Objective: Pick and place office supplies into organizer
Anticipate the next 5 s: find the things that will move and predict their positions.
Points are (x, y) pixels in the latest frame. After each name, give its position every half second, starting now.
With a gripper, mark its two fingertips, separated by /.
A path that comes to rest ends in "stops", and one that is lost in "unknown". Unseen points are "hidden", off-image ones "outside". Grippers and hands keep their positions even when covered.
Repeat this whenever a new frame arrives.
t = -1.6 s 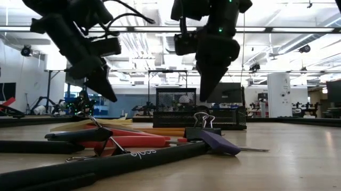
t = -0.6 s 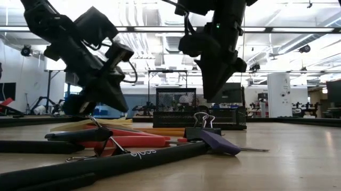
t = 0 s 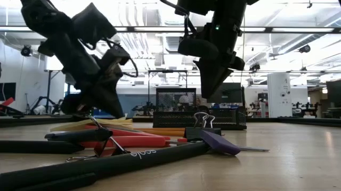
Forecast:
orange pencil: (166, 129) (166, 126) (166, 123) (166, 121) (166, 121) (167, 121) (167, 121) (167, 121) (167, 121) (170, 99) (191, 76)
robot's left gripper: (121, 116)/(121, 116) (122, 129)/(122, 129) (122, 131)/(122, 131) (121, 133)/(121, 133) (121, 133)/(121, 133) (121, 133)/(121, 133) (121, 133)/(121, 133) (122, 132)/(122, 132) (122, 132)/(122, 132) (132, 94)/(132, 94) (121, 68)/(121, 68)
robot's right gripper: (204, 98)/(206, 98) (205, 99)/(206, 99) (218, 99)/(219, 98) (219, 100)/(215, 97) (221, 108)/(216, 106) (212, 109)/(209, 109) (214, 115)/(212, 116) (213, 118)/(212, 118) (214, 120)/(214, 120) (211, 100)/(211, 100) (226, 62)/(226, 62)

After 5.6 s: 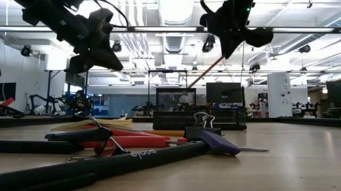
orange pencil: (199, 79) (192, 89) (188, 94) (184, 99) stops
robot's left gripper: (121, 67)/(121, 67) (121, 67)/(121, 67) (121, 67)/(121, 67) (122, 68)/(122, 68) (119, 73)/(119, 73) (119, 97)/(119, 97) (123, 97)/(123, 97) (116, 96)/(116, 96) (119, 94)/(119, 94) (120, 95)/(120, 95) (118, 100)/(118, 100)
robot's right gripper: (225, 59)/(224, 58) (215, 65)/(214, 64) (210, 71)/(208, 70) (209, 72)/(204, 70) (222, 63)/(218, 58) (234, 67)/(235, 70) (250, 78)/(253, 83) (231, 93)/(237, 100) (220, 118)/(225, 122) (219, 122)/(222, 124) (217, 128)/(217, 128)

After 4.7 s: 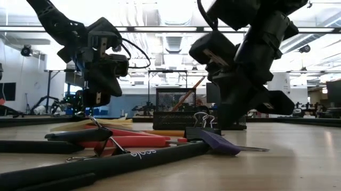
orange pencil: (165, 133) (165, 131) (164, 124) (164, 124) (164, 124) (164, 124) (164, 124) (164, 124) (165, 116) (169, 73) (155, 73)
robot's left gripper: (120, 95)/(120, 95) (117, 106)/(117, 106) (119, 100)/(119, 100) (123, 89)/(123, 89) (115, 105)/(113, 104) (113, 106)/(106, 104) (119, 114)/(113, 113) (115, 113)/(114, 113) (119, 108)/(119, 108) (131, 61)/(131, 61) (127, 50)/(127, 50)
robot's right gripper: (220, 130)/(220, 130) (218, 132)/(219, 132) (215, 140)/(215, 140) (214, 141)/(214, 141) (213, 140)/(214, 141) (212, 140)/(213, 140) (212, 140)/(212, 140) (212, 140)/(212, 140) (204, 125)/(205, 126) (228, 85)/(230, 86) (235, 85)/(236, 86)

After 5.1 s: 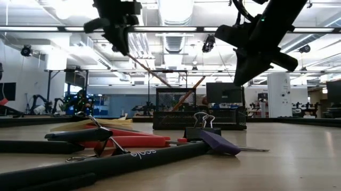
orange pencil: (152, 73) (160, 87) (165, 95) (167, 98) stops
yellow sticky notes: (94, 125) (94, 125) (94, 125) (94, 125) (94, 125) (94, 125) (94, 125) (94, 125) (94, 125) (95, 124) (102, 124)
small black binder clip: (207, 128) (207, 128) (207, 128) (207, 128) (207, 128) (207, 128) (205, 128) (199, 128) (197, 128) (194, 128) (194, 128)
robot's left gripper: (127, 54)/(127, 54) (133, 68)/(133, 68) (145, 62)/(144, 63) (136, 60)/(132, 61) (111, 72)/(109, 68) (97, 74)/(97, 66) (68, 97)/(59, 95) (61, 115)/(51, 115) (69, 112)/(59, 111) (74, 119)/(64, 119) (90, 127)/(81, 128)
robot's right gripper: (235, 86)/(236, 86) (235, 86)/(237, 87) (236, 87)/(237, 87) (236, 88)/(237, 88) (231, 88)/(232, 89) (190, 86)/(198, 98) (145, 91)/(162, 110) (93, 99)/(113, 122) (112, 113)/(133, 131) stops

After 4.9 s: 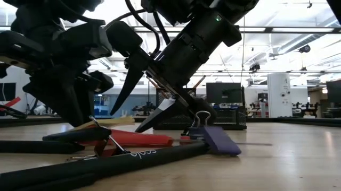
yellow sticky notes: (101, 124) (106, 124) (111, 124) (120, 120) (130, 113) (153, 100) (215, 89) (227, 99) (225, 111) (224, 119) (223, 121)
red-handled scissors: (169, 138) (173, 138) (177, 138) (180, 139) (184, 140) stops
purple eraser: (221, 141) (222, 142) (223, 142) (224, 144) (226, 145) stops
robot's left gripper: (90, 127)/(81, 127) (95, 126)/(87, 127) (105, 123)/(97, 125) (105, 125)/(99, 126) (105, 108)/(99, 108) (118, 52)/(116, 50) (117, 65)/(115, 64) (116, 73)/(114, 72) (114, 75)/(112, 75) stops
robot's right gripper: (111, 116)/(133, 133) (113, 116)/(133, 132) (121, 122)/(133, 131) (126, 124)/(133, 129) (128, 111)/(129, 111) (160, 78)/(160, 79) (231, 66)/(232, 66) (220, 82)/(222, 83) (213, 94)/(213, 94) (229, 91)/(230, 91) (219, 80)/(221, 81)

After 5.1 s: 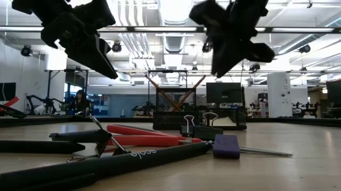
small black binder clip: (189, 127) (189, 127) (189, 127) (187, 127) (185, 127) (184, 127) (175, 120) (169, 110) (174, 104) (190, 117) (189, 121)
robot's left gripper: (116, 77)/(114, 76) (98, 100)/(96, 98) (93, 110)/(91, 108) stops
robot's right gripper: (213, 76)/(217, 78) (209, 88)/(214, 97) (195, 113)/(198, 118) (176, 119)/(179, 122) (183, 122)/(184, 124) (183, 123)/(184, 124) (183, 123)/(183, 123) (167, 89)/(167, 89) (174, 99)/(174, 99) (187, 107)/(187, 107) (181, 102)/(188, 104)

